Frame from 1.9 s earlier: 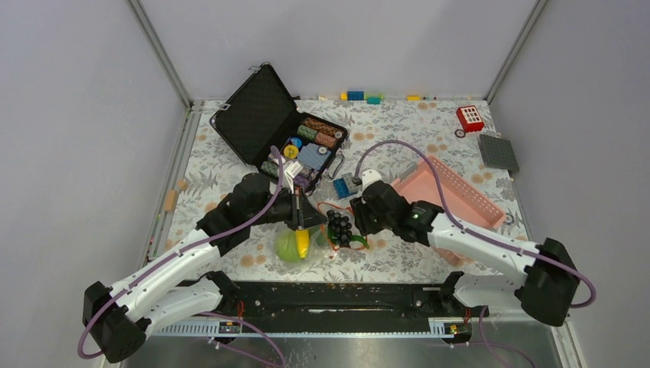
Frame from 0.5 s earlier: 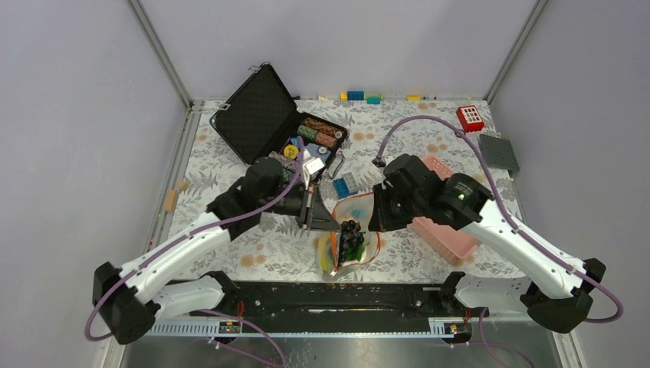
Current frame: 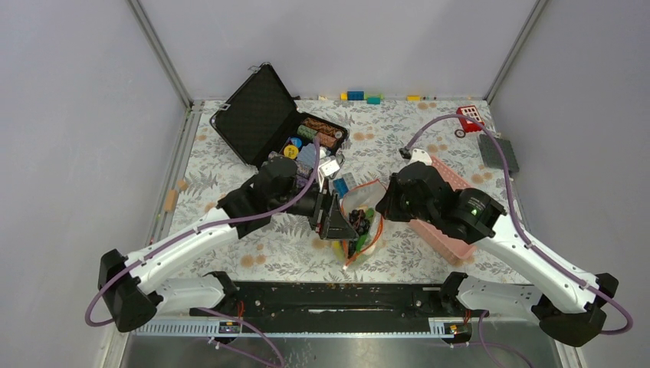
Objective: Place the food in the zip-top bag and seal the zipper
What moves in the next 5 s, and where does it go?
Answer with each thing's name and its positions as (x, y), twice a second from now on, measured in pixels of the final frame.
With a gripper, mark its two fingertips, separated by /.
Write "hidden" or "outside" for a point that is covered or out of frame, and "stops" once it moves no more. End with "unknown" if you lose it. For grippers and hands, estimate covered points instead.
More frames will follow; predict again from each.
clear zip-top bag with toy food: (356, 226) (359, 222) (361, 222) (354, 227) (342, 240) (339, 252) (336, 268) (337, 272) (337, 273) (343, 252) (359, 234)
green toy chili pepper: (364, 234) (360, 234) (359, 232) (350, 231) (343, 234) (344, 235) hidden hidden hidden (347, 230) (356, 217)
robot's left gripper: (349, 222)/(359, 236) (321, 234)/(341, 254) (334, 248)/(350, 263) (346, 245)/(348, 246) (327, 243)/(328, 245) (326, 264)/(326, 267) (319, 277)/(319, 280) (323, 278)/(323, 280) (323, 275)/(323, 278) (318, 253)/(319, 255) (322, 225)/(323, 227)
robot's right gripper: (377, 206)/(377, 206) (380, 199)/(380, 199) (380, 198)/(380, 198) (380, 201)/(388, 201) (390, 196)/(413, 180) (369, 247)/(361, 210) (355, 230)/(343, 195) (347, 227)/(336, 201) (343, 227)/(339, 219) (360, 214)/(360, 214) (395, 206)/(395, 206)

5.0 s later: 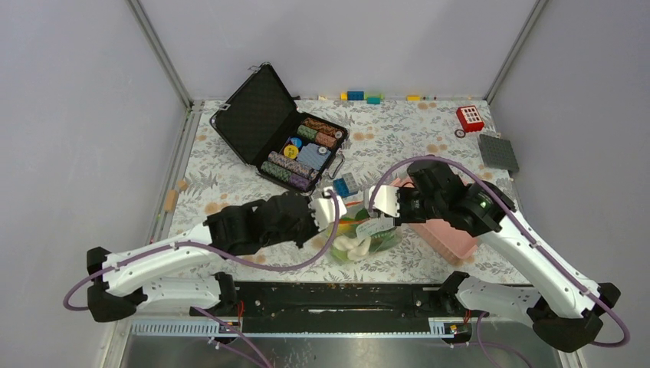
clear zip-top bag with toy food: (361, 233) (356, 230) (354, 231) (354, 231) (354, 231) (352, 208) (351, 207) (351, 211) (347, 216) (344, 222) (343, 222)
green toy chili pepper: (357, 216) (350, 210) (351, 211) (352, 211) (353, 211) (355, 194) (354, 196) (354, 202) (354, 210) (349, 212) (347, 211)
robot's left gripper: (321, 222)/(322, 224) (314, 193)/(328, 220) (297, 202)/(317, 223) (323, 207)/(329, 220) (331, 213)/(332, 214) (329, 192)/(330, 192) (331, 189)/(331, 189) (328, 202)/(328, 202) (335, 202)/(335, 203) stops
robot's right gripper: (395, 207)/(395, 207) (396, 213)/(396, 213) (396, 213)/(396, 213) (396, 215)/(396, 215) (396, 215)/(396, 215) (396, 193)/(396, 193) (389, 195)/(389, 195) (383, 214)/(395, 202) (362, 193)/(374, 172) (333, 205)/(334, 181) (319, 198)/(318, 186)

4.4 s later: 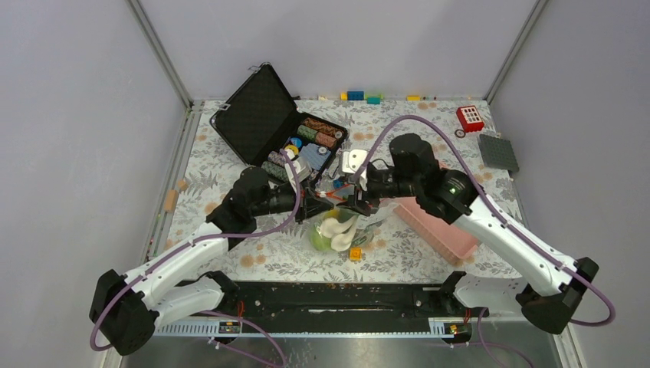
clear zip-top bag with toy food: (344, 222) (343, 222) (341, 222) (341, 221) (344, 215) (345, 219) (345, 222) (338, 225) (335, 226) (332, 229) (329, 233)
green toy chili pepper: (349, 212) (347, 211) (345, 210) (345, 209) (352, 206) (355, 208) (356, 210) (361, 211) (361, 212) (361, 214) (363, 219)
robot's left gripper: (334, 205)/(334, 205) (332, 207)/(333, 207) (329, 204)/(330, 204) (321, 197)/(321, 198) (316, 193)/(316, 194) (322, 199)/(328, 209) (333, 201)/(333, 201) (330, 202)/(330, 203) (330, 202)/(330, 203) (330, 204)/(331, 205) (327, 208)/(327, 208)
robot's right gripper: (336, 205)/(338, 180) (319, 199)/(319, 185) (318, 195)/(318, 195) (332, 191)/(332, 191) (360, 187)/(360, 187) (356, 193)/(356, 193) (355, 197)/(356, 193) (365, 200)/(369, 187) (363, 184)/(363, 184) (362, 187)/(362, 187) (370, 204)/(370, 204)

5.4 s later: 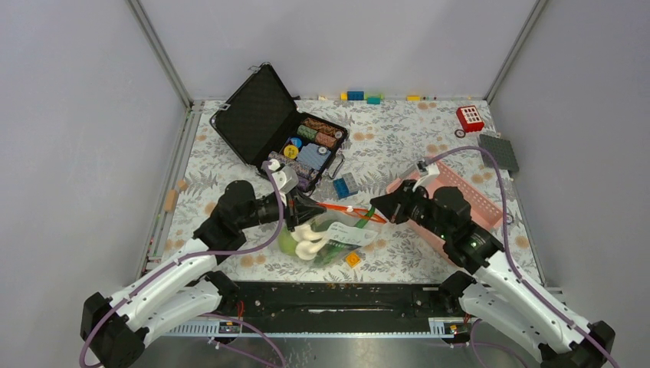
clear zip-top bag with toy food: (328, 235) (324, 237) (320, 240) (315, 233) (336, 227) (332, 226) (331, 226) (331, 227) (331, 229) stops
green toy chili pepper: (363, 221) (355, 230) (346, 240) (338, 241) (375, 206) (368, 214) stops
robot's right gripper: (372, 200)/(372, 200) (371, 195)/(371, 195) (355, 222)/(355, 222) (351, 228)/(351, 228) (361, 209)/(380, 196) (373, 203)/(390, 194) (371, 212)/(373, 211) (365, 210)/(376, 203) (364, 196)/(371, 193) (373, 194)/(374, 194) (381, 193)/(381, 193)

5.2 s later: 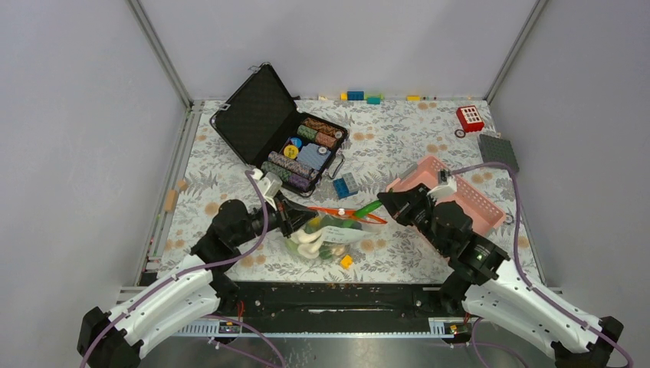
clear zip-top bag with toy food: (329, 234) (319, 239) (316, 242) (321, 241) (323, 240) (328, 240) (331, 241) (330, 241) (333, 239) (332, 224) (334, 222)
small yellow block: (346, 261) (346, 261) (347, 262) (350, 263) (359, 264) (359, 264) (359, 264) (359, 264) (361, 266) stops
green toy chili pepper: (366, 210) (337, 224) (332, 231) (338, 235) (345, 235) (355, 237) (359, 239) (356, 240) (347, 232) (341, 216) (344, 210)
robot's left gripper: (317, 211)/(318, 211) (318, 213)/(319, 214) (315, 206)/(315, 206) (312, 202)/(312, 203) (313, 202)/(313, 202) (321, 211)/(321, 211) (321, 212)/(321, 213) (321, 214)/(321, 214) (320, 214)/(320, 214) (308, 197)/(308, 198) (303, 185)/(322, 206)
robot's right gripper: (379, 195)/(379, 195) (344, 206)/(345, 206) (334, 220)/(334, 220) (340, 227)/(340, 227) (342, 231)/(344, 227) (355, 222)/(373, 204) (378, 231)/(398, 216) (366, 247)/(382, 232) (374, 233)/(374, 233) (368, 199)/(368, 199) (359, 198)/(359, 198)

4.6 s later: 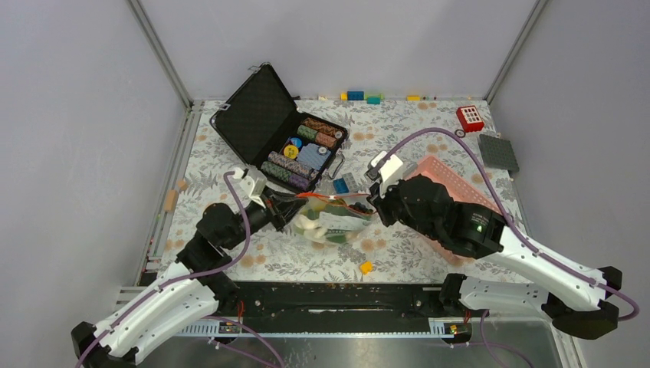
robot's left gripper: (305, 195)/(307, 197) (310, 182)/(328, 206) (330, 185)/(344, 210) (335, 183)/(350, 204) (344, 192)/(345, 193) stops
robot's right gripper: (368, 197)/(368, 197) (357, 196)/(357, 196) (355, 196)/(355, 196) (351, 198)/(351, 198) (352, 197)/(352, 197) (363, 212)/(368, 199) (345, 228)/(345, 218) (348, 219)/(348, 217) (348, 213)/(348, 213) (349, 209)/(351, 202) (356, 215)/(360, 203)

